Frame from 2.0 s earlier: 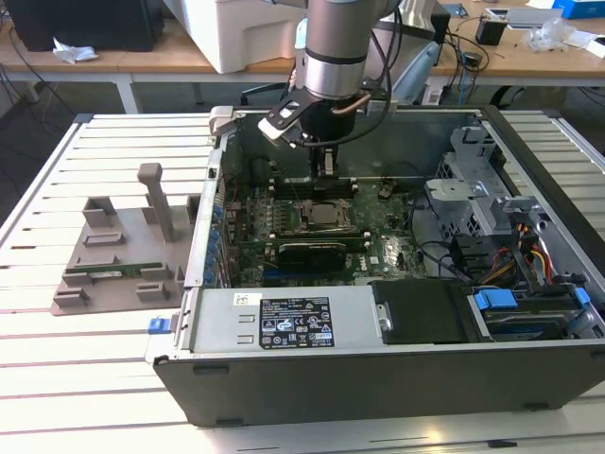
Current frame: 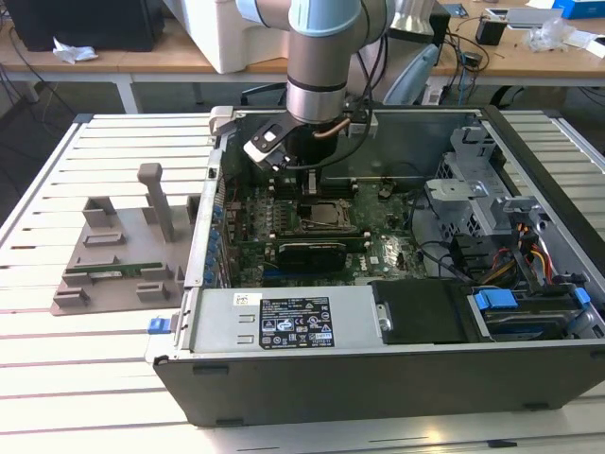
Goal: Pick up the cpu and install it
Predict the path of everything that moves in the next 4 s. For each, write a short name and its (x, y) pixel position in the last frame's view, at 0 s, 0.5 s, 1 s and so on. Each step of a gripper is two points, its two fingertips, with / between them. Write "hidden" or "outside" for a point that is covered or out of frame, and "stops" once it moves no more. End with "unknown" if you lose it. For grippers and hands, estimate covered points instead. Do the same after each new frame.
gripper: (302, 213)/(302, 213) (306, 213)/(305, 213) (313, 213)/(313, 213) (323, 212)/(323, 211) (329, 203)/(329, 203) (331, 193)/(330, 192) (332, 179)/(332, 179) (333, 170)/(333, 170) (333, 170)/(333, 170)

